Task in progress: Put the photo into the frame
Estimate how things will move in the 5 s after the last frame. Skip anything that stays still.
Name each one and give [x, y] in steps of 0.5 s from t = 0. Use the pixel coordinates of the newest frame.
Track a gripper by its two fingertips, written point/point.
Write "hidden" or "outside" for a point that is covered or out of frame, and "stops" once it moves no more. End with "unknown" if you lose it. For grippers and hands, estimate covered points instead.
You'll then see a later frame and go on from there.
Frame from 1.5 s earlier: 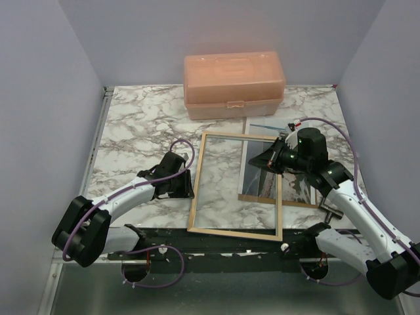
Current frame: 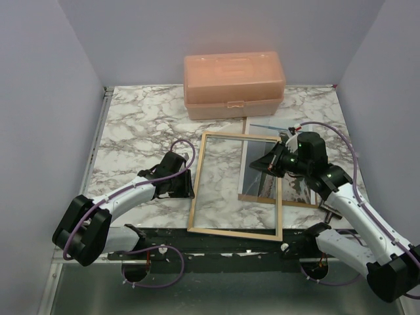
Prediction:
clear glass pane: [232, 178] [231, 177] [233, 179] [236, 180] [236, 182] stops
robot's right gripper: [251, 165]/[251, 165] [250, 165]/[250, 165] [255, 167]/[255, 167] [261, 171]/[261, 171] [260, 173]/[261, 173] [258, 174]/[262, 175] [253, 174]/[267, 178] [251, 177]/[271, 182] [255, 179]/[276, 184] [262, 179]/[283, 185] [264, 177]/[285, 184]

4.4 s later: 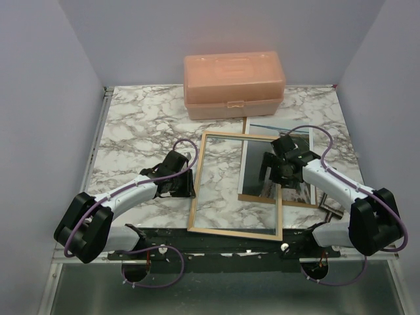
wooden picture frame: [238, 184] [238, 184] [238, 184] [238, 184] [237, 183] [234, 179] [225, 175] stops
clear glass pane: [238, 184] [238, 184] [238, 184] [238, 184] [237, 183] [234, 179] [225, 175] stops
robot's left gripper: [188, 195]/[195, 195] [188, 195]/[195, 195] [188, 195]/[195, 195] [188, 195]/[195, 195] [188, 195]/[194, 195] [187, 194]/[194, 194] [185, 196]/[192, 196] [183, 195]/[196, 195] [176, 193]/[193, 191] [182, 187]/[195, 184] [182, 186]/[188, 186]
robot's right gripper: [261, 180]/[282, 186] [264, 178]/[286, 185] [261, 177]/[281, 183] [258, 176]/[278, 183] [257, 176]/[276, 183] [253, 170]/[272, 176] [246, 161]/[263, 167] [247, 175]/[264, 182] [252, 171]/[269, 179] [248, 172]/[264, 179] [254, 174]/[272, 182]

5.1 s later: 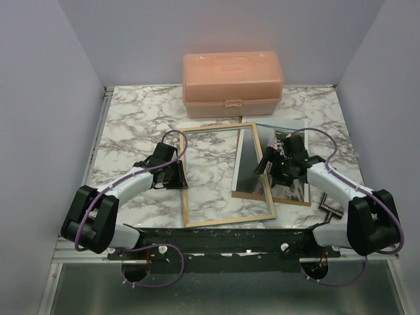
wooden picture frame: [224, 173] [228, 177] [233, 188] stops
clear glass pane: [224, 173] [228, 177] [233, 188] stops
robot's left gripper: [183, 187]/[187, 186] [187, 189]/[190, 189] [189, 193]/[192, 194] stops
robot's right gripper: [256, 172]/[274, 181] [262, 171]/[280, 180] [259, 171]/[276, 180] [262, 167]/[279, 176] [258, 166]/[273, 174] [255, 163]/[268, 172] [255, 163]/[267, 173] [259, 167]/[274, 177] [257, 169]/[271, 178] [265, 160]/[281, 169] [262, 173]/[279, 184]

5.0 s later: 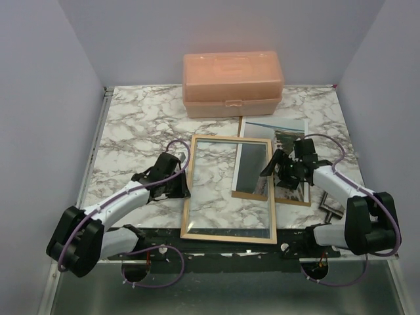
wooden picture frame: [230, 188] [226, 187] [222, 186] [218, 190] [218, 190] [217, 190] [217, 190] [218, 190] [219, 189] [220, 189] [225, 188]
clear glass pane: [230, 188] [227, 187] [222, 186] [223, 190] [223, 189] [222, 187] [221, 187] [220, 188] [220, 187] [220, 184] [224, 182]
robot's left gripper: [187, 195]/[190, 194] [179, 183]/[182, 183] [176, 182]/[179, 182] [176, 171]/[180, 171] [169, 190]/[187, 189] [171, 192]/[188, 190] [173, 194]/[189, 192] [174, 194]/[190, 192] [174, 191]/[191, 189] [172, 194]/[182, 192] [183, 194]/[190, 192]
robot's right gripper: [262, 174]/[278, 184] [257, 173]/[271, 183] [256, 176]/[267, 185] [253, 174]/[263, 183] [255, 177]/[265, 186] [254, 171]/[259, 177] [251, 175]/[255, 182] [244, 178]/[248, 183] [247, 175]/[248, 175] [248, 169]/[249, 169] [249, 165]/[250, 166]

